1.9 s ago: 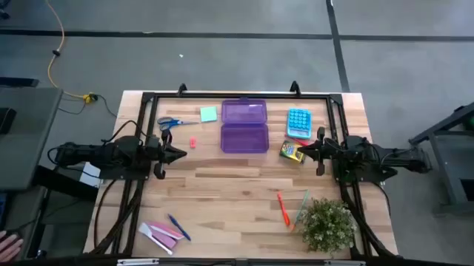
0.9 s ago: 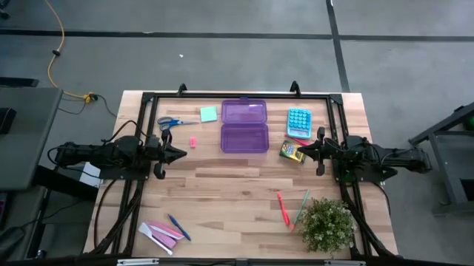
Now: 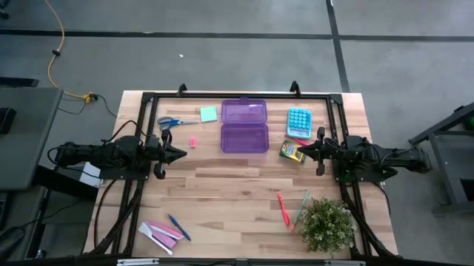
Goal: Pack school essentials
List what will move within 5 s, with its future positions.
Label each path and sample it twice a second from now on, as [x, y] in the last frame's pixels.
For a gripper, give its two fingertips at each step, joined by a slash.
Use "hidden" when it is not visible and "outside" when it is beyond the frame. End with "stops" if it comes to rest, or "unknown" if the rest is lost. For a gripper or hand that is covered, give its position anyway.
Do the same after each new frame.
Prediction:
robot's left gripper: [187, 154]/[187, 154] [187, 154]/[187, 154] [187, 154]/[187, 154] [187, 154]/[187, 154] [187, 154]/[187, 154] [187, 154]/[187, 154] [187, 154]/[187, 154] [187, 154]/[187, 154] [186, 152]/[186, 152] [185, 140]/[185, 140] [198, 139]/[198, 139]
robot's right gripper: [297, 149]/[297, 149] [297, 149]/[297, 149] [297, 149]/[297, 149] [297, 149]/[297, 149] [297, 149]/[297, 149] [297, 149]/[297, 149] [297, 149]/[297, 149] [297, 148]/[297, 148] [307, 123]/[307, 123] [304, 129]/[304, 129] [292, 130]/[296, 126]

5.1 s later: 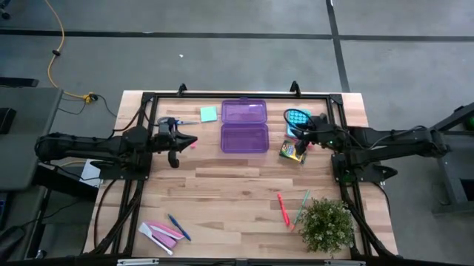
blue-handled scissors: [173, 123] [173, 123] [173, 123] [173, 123] [173, 123] [173, 123] [173, 123] [174, 124] [179, 126] [185, 124] [187, 111]
robot's left gripper: [197, 138]/[197, 138] [195, 129]/[195, 130] [180, 112]/[187, 116] [169, 124]/[174, 129] [165, 126]/[171, 131] [168, 125]/[173, 129] [165, 127]/[170, 131] [166, 128]/[171, 132] [175, 135]/[177, 135] [178, 135]/[179, 136] [179, 126]/[179, 126]
robot's right gripper: [290, 129]/[294, 125] [276, 130]/[279, 124] [273, 120]/[277, 116] [272, 121]/[275, 117] stops

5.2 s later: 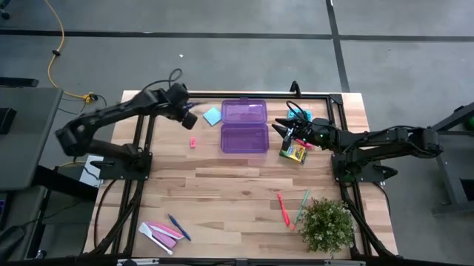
blue-handled scissors: [188, 106] [210, 114] [227, 150] [241, 181] [247, 195] stops
robot's left gripper: [184, 115]/[184, 115] [214, 122]/[214, 122] [221, 142]/[221, 142] [221, 140]/[221, 140] [221, 141]/[221, 141] [220, 145]/[220, 145] [216, 143]/[216, 143] stops
robot's right gripper: [272, 125]/[275, 120] [269, 130]/[271, 124] [269, 138]/[269, 132] [269, 137]/[269, 131] [269, 138]/[269, 131] [268, 140]/[268, 133] [266, 172]/[267, 166] [258, 193]/[262, 184] stops

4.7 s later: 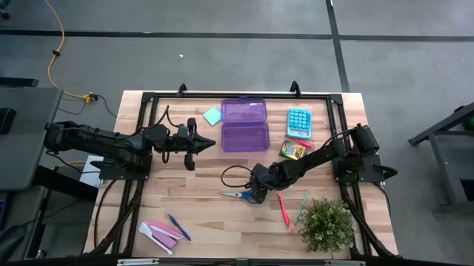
blue-handled scissors: [247, 195] [247, 195] [248, 196] [254, 181] [256, 166] [256, 153] [253, 139] [244, 128] [244, 131] [247, 135] [249, 138]
robot's right gripper: [257, 190]/[263, 183] [259, 187]/[262, 183] [260, 184]/[260, 184] [265, 169]/[265, 169] [259, 155]/[259, 155] [254, 136]/[254, 136] [254, 128]/[254, 128] [257, 119]/[257, 119] [261, 128]/[261, 128] [263, 131]/[263, 131] [263, 136]/[263, 136]

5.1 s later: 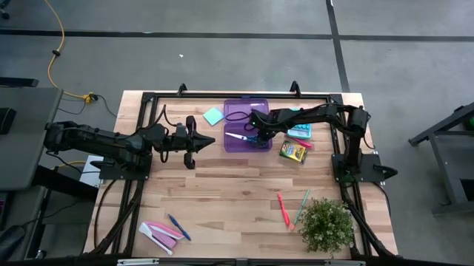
robot's right gripper: [263, 135]/[263, 135] [260, 135]/[263, 132] [261, 131]/[265, 125] [264, 140]/[265, 132] [264, 141]/[265, 132] [264, 141]/[265, 133] [283, 139]/[288, 135] [305, 156]/[311, 153] [298, 155]/[305, 154] [297, 154]/[299, 154] [299, 151]/[299, 151]

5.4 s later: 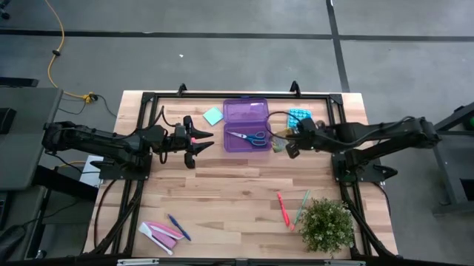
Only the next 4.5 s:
yellow crayon box: [284, 140] [262, 144] [254, 143] [254, 138] [250, 127] [244, 132] stops
robot's right gripper: [291, 136]/[292, 136] [268, 140]/[268, 140] [262, 139]/[262, 139] [263, 130]/[263, 130] [257, 125]/[257, 125] [249, 131]/[249, 131] stops

